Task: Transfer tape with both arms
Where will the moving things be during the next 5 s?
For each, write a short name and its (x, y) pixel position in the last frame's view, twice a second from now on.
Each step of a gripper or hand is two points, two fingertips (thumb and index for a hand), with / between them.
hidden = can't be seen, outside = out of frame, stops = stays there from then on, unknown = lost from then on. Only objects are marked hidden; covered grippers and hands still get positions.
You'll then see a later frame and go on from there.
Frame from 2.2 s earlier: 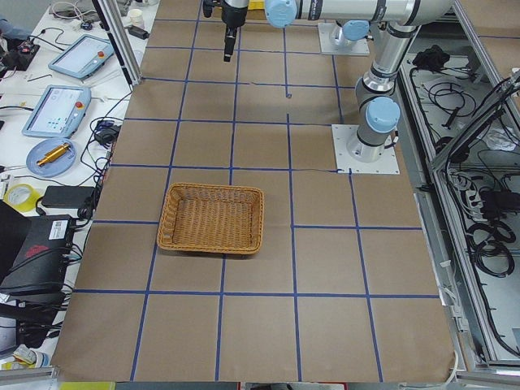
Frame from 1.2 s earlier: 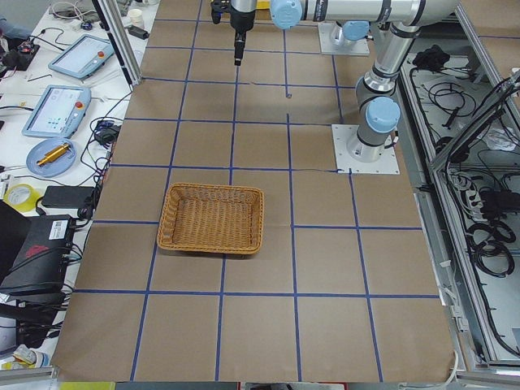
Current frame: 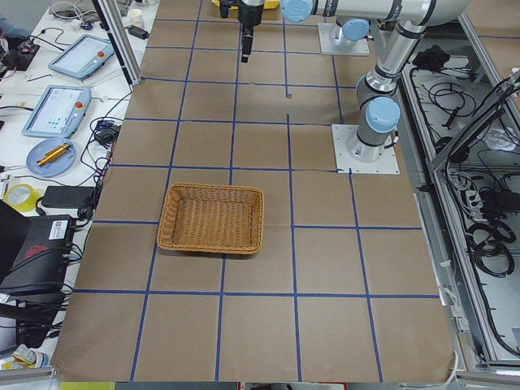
robot's left gripper: (244, 64)/(244, 49) (242, 63)/(242, 49) (243, 62)/(241, 47) (249, 55)/(246, 37) (247, 60)/(246, 44) (244, 50)/(243, 34) (231, 57)/(231, 40) (228, 58)/(229, 42) (230, 57)/(230, 40) stops
robot's right gripper: outside outside outside outside outside outside outside outside outside outside (222, 8)/(224, 7)

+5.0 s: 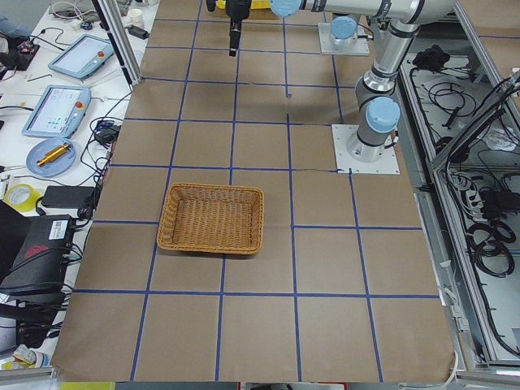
yellow tape roll: hidden (222, 49) (225, 60) (229, 72) (231, 79) stops
human hand: outside outside outside outside outside outside (51, 15)/(57, 19) (58, 14)/(61, 18) (67, 11)/(68, 17) (75, 9)/(73, 15) (76, 7)/(74, 13)
robot's left gripper: (233, 57)/(233, 41) (233, 59)/(234, 43) (233, 59)/(234, 43) (233, 58)/(233, 41) (233, 60)/(233, 44) (226, 60)/(227, 44) (227, 61)/(227, 45) (223, 71)/(222, 56) (224, 81)/(223, 69) (231, 87)/(229, 73) (229, 88)/(229, 79)
robot's right gripper: (222, 5)/(224, 4) (215, 48)/(218, 47) (214, 76)/(218, 75) (221, 81)/(224, 80) (218, 81)/(228, 77) (217, 55)/(228, 46) (233, 3)/outside outside stops

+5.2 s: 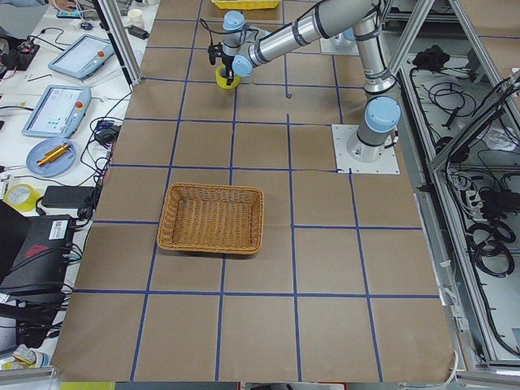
yellow tape roll: (227, 76) (233, 77) (239, 78) (244, 86) (244, 119) (244, 151) (243, 180) (234, 194) (226, 208) (221, 215) (221, 215)
human hand: (76, 7)/(74, 12) (63, 5)/(60, 10) (50, 4)/(46, 9) (40, 3)/(36, 7) outside outside outside outside outside outside outside
robot's left gripper: (229, 86)/(228, 82) (225, 77)/(225, 74) (233, 79)/(234, 75) (246, 98)/(247, 94) (257, 146)/(258, 141) (250, 172)/(252, 167) (229, 194)/(233, 190) (215, 213)/(218, 209) (212, 221)/(215, 217) (209, 220)/(216, 208) (199, 164)/(205, 153)

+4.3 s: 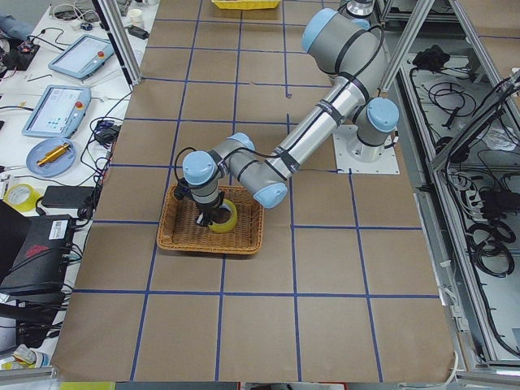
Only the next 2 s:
robot's left gripper: (212, 222)/(216, 216) (203, 197)/(210, 185) (202, 122)/(205, 113) (225, 78)/(225, 68) (233, 63)/(233, 46)

